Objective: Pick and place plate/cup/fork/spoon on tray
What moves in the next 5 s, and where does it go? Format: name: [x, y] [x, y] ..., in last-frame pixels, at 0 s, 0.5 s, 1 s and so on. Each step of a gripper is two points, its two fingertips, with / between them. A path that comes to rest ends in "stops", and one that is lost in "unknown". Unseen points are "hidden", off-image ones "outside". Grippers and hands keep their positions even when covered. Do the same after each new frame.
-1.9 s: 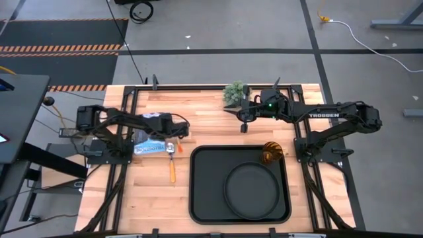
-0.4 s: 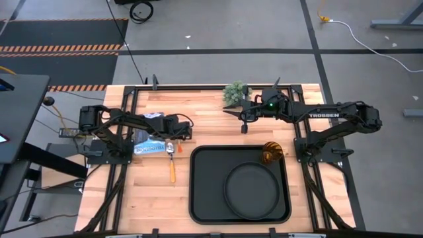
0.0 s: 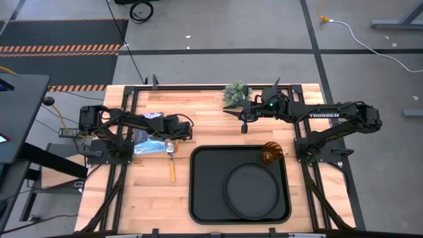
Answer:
fork with orange handle: [177, 137] [180, 137] [185, 134] [197, 140] [206, 153] [214, 166] [215, 179] [218, 184] stops
robot's left gripper: [179, 137]/[180, 137] [182, 135]/[183, 135] [187, 132]/[188, 132] [199, 135]/[199, 135] [211, 149]/[211, 149] [217, 159]/[218, 160] [218, 176]/[219, 176] [220, 181]/[221, 181] [219, 178]/[222, 178] [215, 177]/[220, 178] [215, 179]/[219, 181]
robot's right gripper: [223, 111]/[223, 109] [223, 111]/[223, 109] [223, 111]/[223, 109] [223, 111]/[223, 109] [225, 107]/[225, 105] [235, 108]/[235, 106] [236, 113]/[236, 111] stops

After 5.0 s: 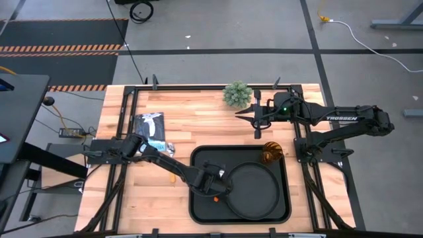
robot's left gripper: [215, 179]/[219, 181] [216, 185]/[218, 188] [216, 196]/[217, 199] [216, 198]/[217, 201] [216, 199]/[217, 202] [220, 197]/[221, 201] [220, 198]/[221, 201] [202, 192]/[204, 194] [189, 180]/[189, 180] [182, 175]/[182, 176] [175, 172]/[180, 172]

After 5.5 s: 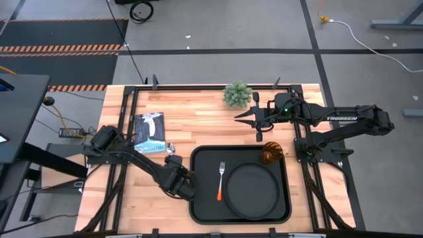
spoon with yellow-orange handle: [171, 163] [171, 163] [171, 163] [171, 163] [171, 163] [171, 163] [171, 163] [173, 162] [174, 162] [178, 164] [186, 166]
robot's left gripper: [174, 170]/[182, 171] [176, 167]/[184, 168] [177, 165]/[184, 166] [174, 166]/[181, 167] [173, 166]/[181, 167] [170, 164]/[176, 165] [169, 166]/[177, 166] [172, 168]/[177, 168] [173, 169]/[176, 169] [175, 169]/[178, 169] [182, 170]/[185, 170]
robot's right gripper: [235, 120]/[235, 118] [235, 121]/[235, 118] [235, 121]/[235, 118] [236, 122]/[235, 119] [236, 121]/[235, 119] [236, 122]/[235, 120] [236, 125]/[235, 122] [236, 126]/[235, 123] [236, 124]/[236, 121] [243, 120]/[243, 117] [244, 120]/[244, 118]

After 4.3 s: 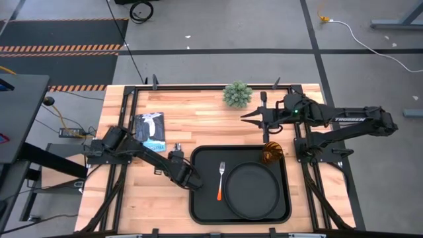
spoon with yellow-orange handle: [175, 163] [183, 165] [191, 167] [210, 175] [210, 180] stops
robot's left gripper: [174, 169]/[176, 169] [178, 170]/[181, 170] [191, 172]/[194, 172] [209, 180]/[212, 180] [209, 187]/[212, 187] [202, 180]/[210, 182] [209, 136]/[213, 142] [222, 110]/[222, 115] [211, 120]/[212, 121] [188, 130]/[188, 131] [168, 129]/[168, 129]
robot's right gripper: [241, 120]/[241, 118] [244, 120]/[244, 118] [244, 120]/[244, 118] [244, 120]/[244, 118] [244, 121]/[244, 118] [244, 121]/[244, 118] [247, 108]/[247, 106] [258, 99]/[258, 97] [271, 103]/[272, 102] [272, 105]/[272, 105] [270, 109]/[270, 109]

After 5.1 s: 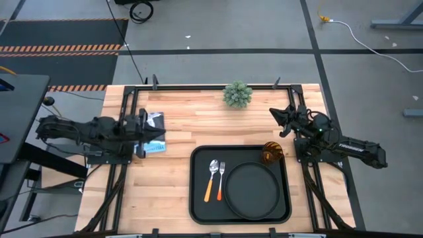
robot's left gripper: [166, 130]/[166, 130] [161, 137]/[161, 138] [165, 143]/[165, 143] [163, 152]/[163, 152] [163, 154]/[163, 155] [164, 153]/[164, 154] [168, 157]/[167, 158] [169, 151]/[169, 151] [166, 138]/[166, 138] [164, 134]/[164, 134] [164, 134]/[164, 134]

